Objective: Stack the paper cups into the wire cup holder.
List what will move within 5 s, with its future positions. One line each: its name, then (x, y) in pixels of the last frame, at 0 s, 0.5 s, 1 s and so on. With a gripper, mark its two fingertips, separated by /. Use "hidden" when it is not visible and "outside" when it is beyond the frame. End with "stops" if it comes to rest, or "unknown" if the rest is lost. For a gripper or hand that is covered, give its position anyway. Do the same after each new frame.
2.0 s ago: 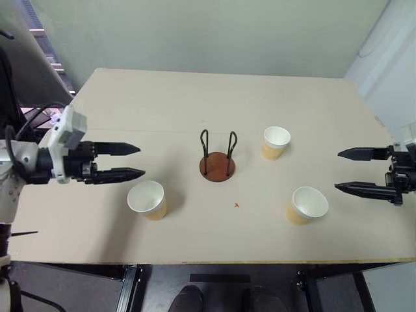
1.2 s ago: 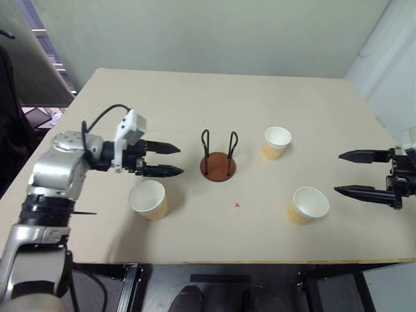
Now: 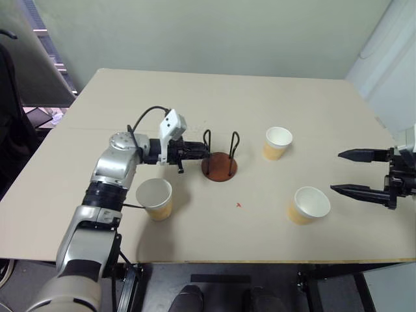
wire cup holder with wooden base: (218, 159) (218, 157) (216, 170) (228, 180) (239, 193) (240, 203) (239, 206) stops
yellow and white paper cup: (155, 199) (155, 199) (154, 199) (154, 199) (154, 199) (154, 199) (154, 199) (152, 200) (149, 202) (147, 202) (165, 191)
left gripper: (209, 148)/(210, 154) (211, 147)/(210, 150) (207, 158)/(207, 162) (218, 168)/(218, 172) (230, 182)/(231, 185) (230, 191)/(233, 200) (226, 191)/(237, 215) (204, 185)/(211, 219) (159, 174)/(161, 206) (154, 176)/(153, 197) (175, 173)/(177, 182)
right gripper: (337, 155)/(330, 187) (337, 153)/(329, 185) (334, 153)/(326, 183) (335, 153)/(327, 183) (328, 159)/(322, 192) (317, 163)/(316, 198) (313, 163)/(312, 199) (309, 162)/(309, 197) (307, 164)/(307, 198) (308, 166)/(307, 200) (313, 166)/(311, 201)

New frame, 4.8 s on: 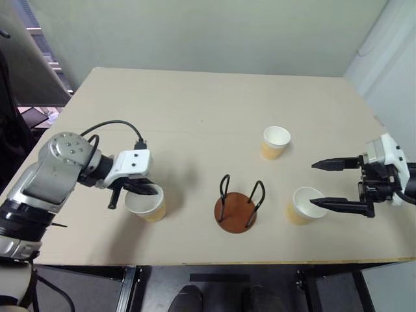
yellow and white paper cup: (146, 202) (194, 175) (233, 158) (241, 177) (245, 178) (244, 190) (242, 198) (241, 197) (240, 197) (238, 197) (235, 198)
yellow and white paper cup: (307, 205) (309, 206) (311, 206) (314, 207) (314, 207) (312, 205) (309, 203) (307, 203) (307, 192) (308, 165) (298, 135)
left gripper: (156, 185)/(158, 193) (205, 155)/(207, 165) (247, 136)/(248, 147) (259, 161)/(258, 171) (264, 166)/(263, 174) (257, 129)/(247, 156) (208, 110)/(201, 147) (165, 137)/(171, 168) (145, 145)/(158, 174) (144, 144)/(157, 173) (146, 141)/(159, 171)
right gripper: (311, 166)/(309, 201) (316, 166)/(312, 201) (321, 163)/(316, 201) (328, 150)/(321, 199) (328, 155)/(319, 202) (326, 170)/(318, 212) (323, 185)/(317, 223) (314, 193)/(314, 229) (309, 189)/(309, 218) (312, 169)/(305, 187) (306, 144)/(293, 156)

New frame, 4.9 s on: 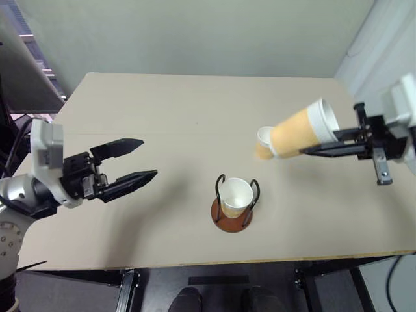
yellow and white paper cup: (304, 130) (272, 154) (248, 175) (242, 184) (237, 193) (236, 195) (236, 195) (234, 195) (230, 195) stops
yellow and white paper cup: (268, 142) (267, 142) (266, 142) (266, 142) (266, 142) (266, 142) (268, 141) (258, 151) (240, 168) (237, 178) (233, 189)
left gripper: (144, 141)/(158, 171) (150, 143)/(165, 173) (157, 147)/(171, 177) (157, 148)/(172, 178) (157, 150)/(172, 180) (155, 151)/(170, 182) (152, 153)/(169, 183) (153, 154)/(170, 186) (157, 156)/(172, 189) (157, 160)/(172, 192) (157, 161)/(171, 193)
right gripper: (312, 140)/(299, 151) (283, 160)/(271, 174) (260, 175)/(249, 193) (253, 163)/(254, 189) (246, 150)/(259, 184) (264, 128)/(267, 157) (267, 138)/(267, 152) (264, 152)/(262, 160) (257, 168)/(254, 179) (247, 178)/(252, 189) (260, 143)/(272, 175)

